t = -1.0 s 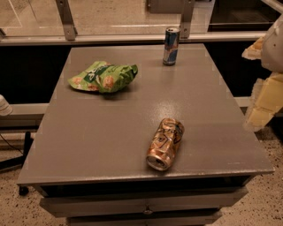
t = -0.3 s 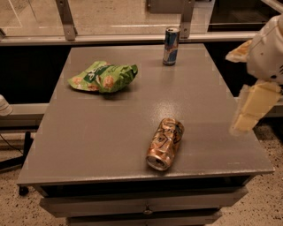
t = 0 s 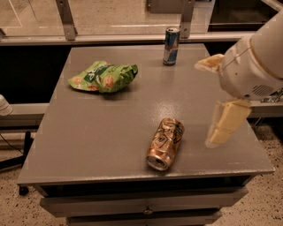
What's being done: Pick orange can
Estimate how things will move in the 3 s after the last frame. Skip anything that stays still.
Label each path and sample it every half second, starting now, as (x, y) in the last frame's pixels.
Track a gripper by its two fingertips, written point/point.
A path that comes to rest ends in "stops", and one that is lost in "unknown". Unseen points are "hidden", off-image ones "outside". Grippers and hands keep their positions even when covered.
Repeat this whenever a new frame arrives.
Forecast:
orange can: (165, 144) (165, 144) (165, 144) (165, 144) (165, 144) (163, 142) (154, 138)
robot gripper: (195, 66)/(208, 146) (162, 80)/(190, 159) (138, 96)/(187, 167) (134, 104)/(189, 164) (134, 111)/(186, 162) (137, 118)/(180, 158) (144, 122)/(168, 148)

